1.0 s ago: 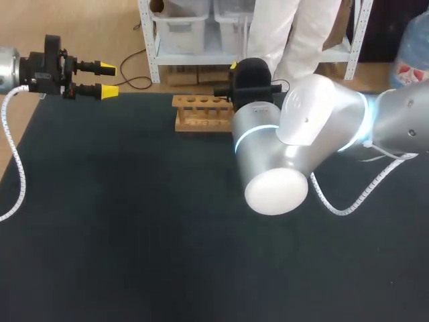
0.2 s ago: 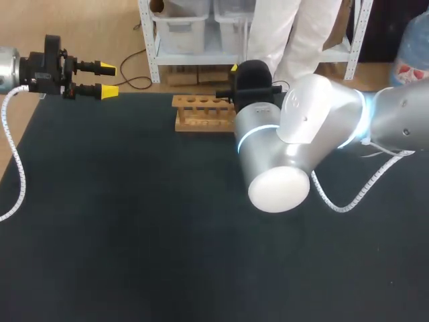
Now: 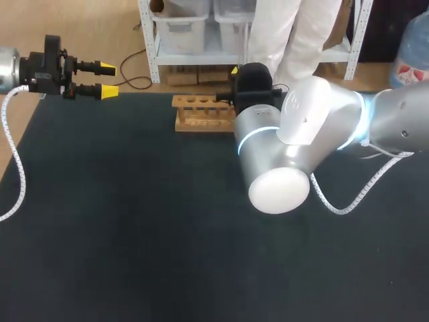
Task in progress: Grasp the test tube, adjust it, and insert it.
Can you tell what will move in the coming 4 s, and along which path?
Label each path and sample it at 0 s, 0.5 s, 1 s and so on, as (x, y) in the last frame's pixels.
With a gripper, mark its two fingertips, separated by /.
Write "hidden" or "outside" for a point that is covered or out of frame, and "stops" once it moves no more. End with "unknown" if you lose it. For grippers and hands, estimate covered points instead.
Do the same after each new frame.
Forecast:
clear glass test tube: (242, 63) (241, 69) (241, 76) (239, 82) stops
right gripper: (237, 68)/(247, 68) (236, 73)/(245, 73) (236, 79)/(245, 79) (235, 85)/(245, 85) (229, 87)/(250, 87) (223, 85)/(258, 85) (227, 85)/(255, 85) (231, 85)/(251, 85) (234, 85)/(248, 85)

